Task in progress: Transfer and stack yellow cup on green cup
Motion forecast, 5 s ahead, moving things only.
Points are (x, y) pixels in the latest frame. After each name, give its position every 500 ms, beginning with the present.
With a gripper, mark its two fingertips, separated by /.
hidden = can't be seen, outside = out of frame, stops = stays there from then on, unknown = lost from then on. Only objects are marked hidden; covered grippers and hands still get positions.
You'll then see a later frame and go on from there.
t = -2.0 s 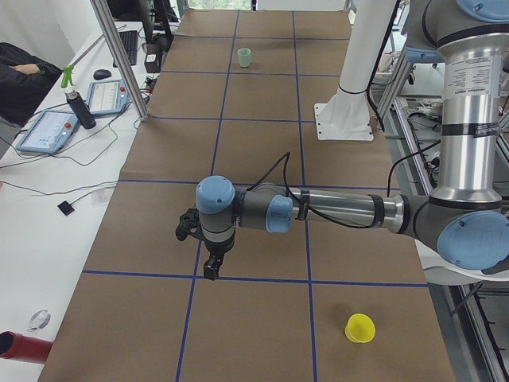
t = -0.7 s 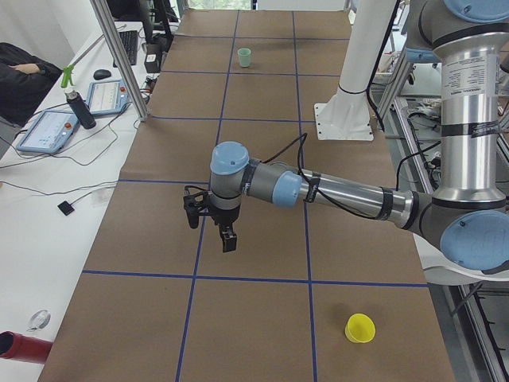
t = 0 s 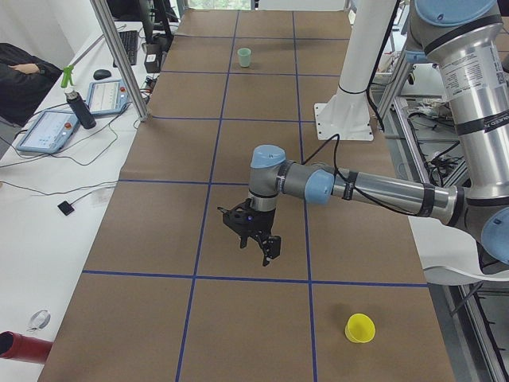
robot's left gripper: (265, 265)/(244, 249) (290, 286)/(263, 276) (313, 298)/(283, 293) (320, 289)/(290, 288) (326, 290)/(297, 293) (338, 297)/(310, 305) (343, 296)/(318, 308) (342, 298)/(318, 313) (348, 306)/(325, 322) (352, 311)/(330, 329) (354, 313)/(333, 332)

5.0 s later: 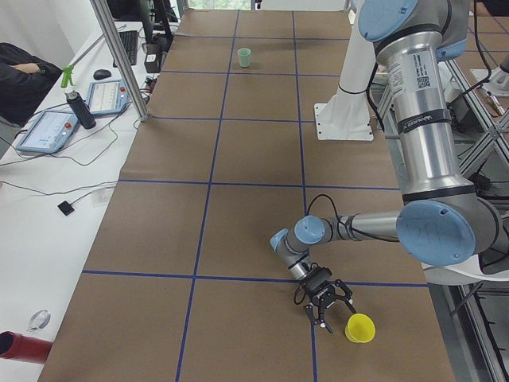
yellow cup: (360, 328) (360, 329) (361, 329) (362, 330) (362, 332) (363, 332) (364, 331) (367, 335) (369, 339) (365, 343) (347, 347)
robot's left gripper: (354, 314)/(333, 332) (356, 316)/(335, 335) (358, 315)/(338, 335) (362, 319)/(343, 339) (364, 321)/(345, 342) (366, 320)/(348, 342) (370, 322)/(352, 345) (373, 325)/(355, 347) (375, 332)/(362, 349) (385, 341)/(372, 358) (383, 347)/(366, 363)

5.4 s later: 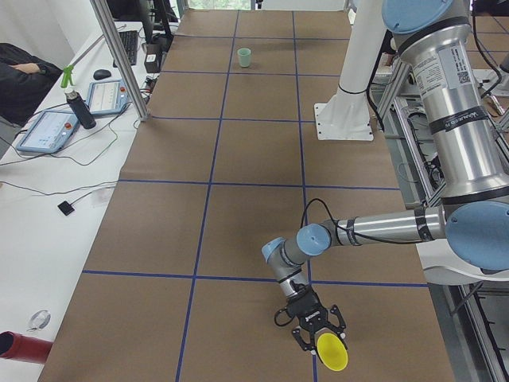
yellow cup: (331, 350) (264, 318) (203, 284) (189, 235) (175, 185) (172, 140) (190, 108) (213, 93) (231, 83) (241, 83) (249, 86)
robot's left gripper: (344, 350)/(324, 361) (277, 328)/(256, 333) (214, 292)/(195, 288) (170, 243)/(156, 232) (158, 197)/(154, 182) (174, 152)/(174, 139) (190, 113)/(194, 102) (211, 95)/(220, 85) (229, 88)/(239, 79) (238, 86)/(248, 78) (247, 90)/(257, 81)
robot's right gripper: (259, 11)/(257, 6) (259, 11)/(257, 7) (259, 12)/(258, 7) (259, 12)/(258, 7) (258, 11)/(257, 6) (256, 13)/(255, 9) (251, 21)/(251, 18) (247, 25)/(245, 22) (242, 38)/(238, 36) (236, 53)/(232, 50) (239, 59)/(235, 58)

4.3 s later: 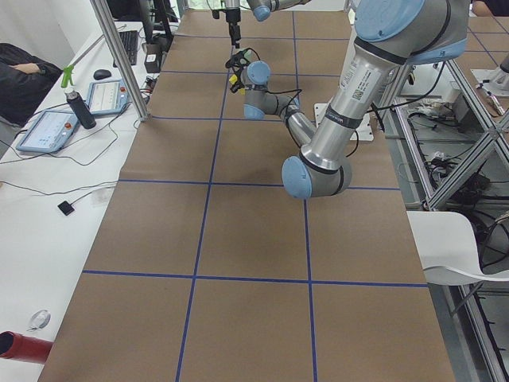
yellow cup: (238, 83) (247, 85) (255, 87) (259, 85) (262, 82) stops
robot's left gripper: (234, 87)/(245, 78) (245, 87)/(256, 78) (252, 94)/(262, 85) (260, 88)/(271, 81) (260, 86)/(271, 78) stops
robot's right gripper: (237, 50)/(234, 47) (238, 58)/(234, 57) (240, 61)/(237, 60) (245, 67)/(241, 66) (251, 70)/(248, 70) (260, 77)/(257, 77) (261, 76)/(258, 76) (260, 75)/(258, 75) (261, 77)/(260, 77) stops

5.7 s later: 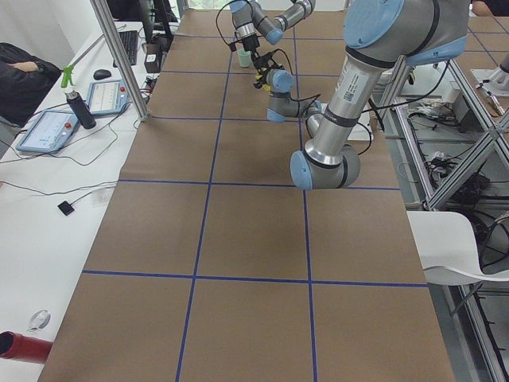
yellow cup: (263, 81) (260, 80) (256, 78) (244, 70) (230, 55) (223, 38) (229, 39) (236, 40) (241, 41) (243, 43) (244, 45)
robot's left gripper: (258, 80)/(273, 70) (256, 80)/(271, 69) (254, 80)/(268, 68) (245, 83)/(259, 71) (226, 93)/(239, 80) (207, 107)/(219, 94) (198, 113)/(208, 101) (194, 118)/(205, 106) (191, 120)/(201, 108) stops
robot's right gripper: (261, 78)/(261, 78) (261, 76)/(261, 76) (258, 74)/(258, 74) (244, 70)/(244, 70) (226, 50)/(226, 50) (221, 35)/(221, 34) (229, 35)/(229, 35) (234, 37)/(234, 37) (239, 39)/(239, 39) (240, 40)/(240, 40) (242, 42)/(241, 42)

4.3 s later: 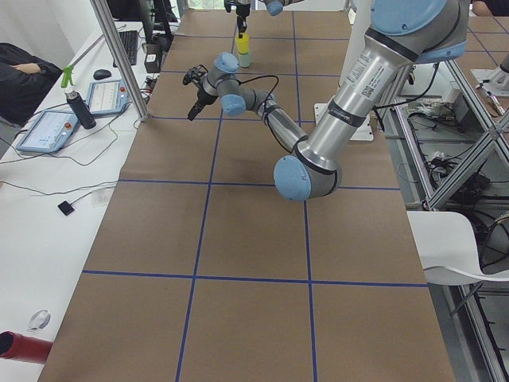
yellow cup: (243, 43) (243, 44) (244, 46) (244, 49) (244, 52) stops
robot's left gripper: (190, 119)/(201, 107) (190, 119)/(201, 107) (190, 120)/(201, 108) (191, 120)/(201, 108) (191, 120)/(201, 108) (190, 120)/(201, 108) (183, 125)/(195, 113) (159, 148)/(176, 137) (146, 199)/(167, 183) (152, 254)/(170, 230) (171, 286)/(188, 260)
robot's right gripper: (240, 40)/(240, 40) (241, 42)/(241, 41) (242, 43)/(242, 42) (242, 43)/(242, 43) (242, 43)/(242, 43) (243, 45)/(240, 40) (242, 41)/(239, 33) (241, 37)/(239, 29) (238, 26)/(236, 17) (241, 12)/(241, 5) (247, 7)/(248, 1)

